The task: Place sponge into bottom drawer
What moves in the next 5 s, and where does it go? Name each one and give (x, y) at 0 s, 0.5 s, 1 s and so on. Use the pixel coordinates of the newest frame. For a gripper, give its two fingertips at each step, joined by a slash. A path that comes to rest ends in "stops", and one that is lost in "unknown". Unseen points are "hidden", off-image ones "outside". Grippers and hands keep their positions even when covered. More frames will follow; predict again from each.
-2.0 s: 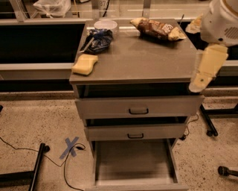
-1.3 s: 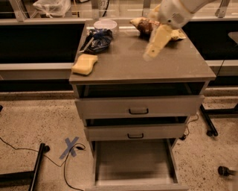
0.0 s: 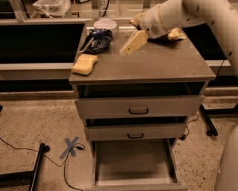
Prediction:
robot gripper: (122, 53)/(131, 22) (105, 63)/(116, 28) (95, 69)/(106, 36) (87, 73)/(99, 43) (81, 74)/(95, 46) (77, 75)/(93, 48) (76, 76)/(92, 49) (79, 77)/(93, 46) (81, 76)/(90, 47) (82, 72)/(87, 50) (83, 69)/(84, 53)

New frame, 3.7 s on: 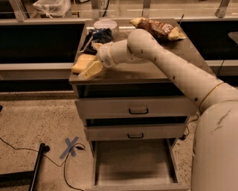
yellow sponge: (85, 65) (85, 63) (85, 62) (92, 59) (113, 51) (138, 69) (151, 85) (158, 100) (161, 121) (158, 138) (157, 143)
robot gripper: (80, 78)/(93, 45) (81, 75)/(89, 48) (82, 71)/(86, 51) (91, 68)/(91, 50) (113, 64)/(113, 40) (138, 82)/(139, 58) (151, 98)/(151, 74) (158, 112)/(158, 90) (160, 134)/(160, 110) (158, 149)/(157, 128) (157, 155)/(155, 133)

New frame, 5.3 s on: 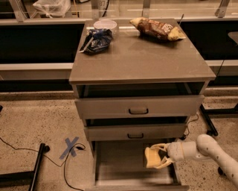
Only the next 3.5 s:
yellow sponge: (152, 157) (152, 158) (150, 158) (147, 159) (146, 158) (144, 157) (146, 161) (149, 166)
robot gripper: (155, 168)/(151, 148) (154, 168)/(150, 148) (152, 168)/(149, 149) (148, 168)/(148, 151) (146, 168)/(147, 151) (144, 167)/(145, 150) (145, 170)/(147, 146) (148, 175)/(150, 143)

